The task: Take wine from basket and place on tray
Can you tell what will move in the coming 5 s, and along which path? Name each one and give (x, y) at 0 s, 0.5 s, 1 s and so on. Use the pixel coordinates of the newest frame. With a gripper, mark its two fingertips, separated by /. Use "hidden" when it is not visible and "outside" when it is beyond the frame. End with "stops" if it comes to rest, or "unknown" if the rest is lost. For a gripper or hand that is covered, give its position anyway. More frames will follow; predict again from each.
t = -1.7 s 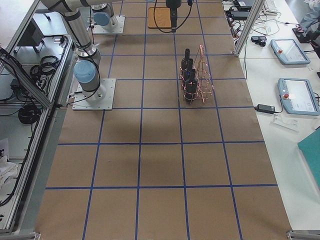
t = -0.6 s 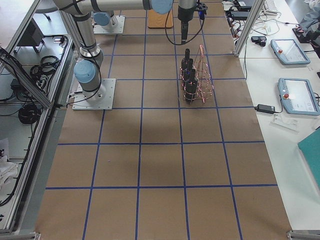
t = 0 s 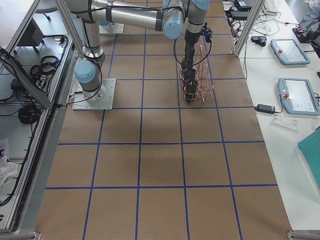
dark wine bottle: (189, 77) (189, 77) (189, 77) (189, 77) (189, 73) (190, 69) (190, 65) (181, 59) (166, 52) (159, 45) (160, 38)
robot's right gripper: (187, 52)/(188, 63) (187, 59)/(188, 67) (188, 64)/(188, 64) (189, 63)/(190, 66) (192, 63)/(194, 68) (193, 64)/(194, 67) (193, 56)/(194, 59) (183, 42)/(184, 45) (165, 38)/(165, 41) (160, 31)/(159, 34) (162, 22)/(161, 25)

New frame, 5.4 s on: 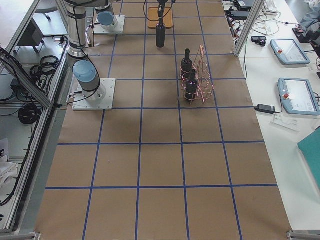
robot's left gripper: outside outside outside outside outside (161, 1)/(160, 7) (161, 12)/(159, 18) (161, 17)/(159, 22) (161, 18)/(159, 23) (160, 20)/(160, 22) (166, 9)/(165, 11)
robot's right gripper: (162, 20)/(161, 22) (162, 19)/(161, 22) (162, 19)/(161, 23) (168, 14)/(167, 22) (172, 19)/(173, 27) (168, 26)/(170, 36) stops

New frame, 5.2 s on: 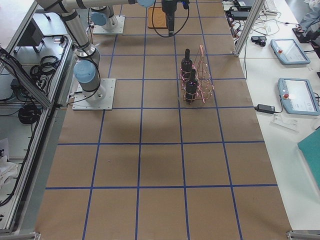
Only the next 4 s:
robot's left gripper: outside/(167, 2) outside outside outside outside outside outside outside outside

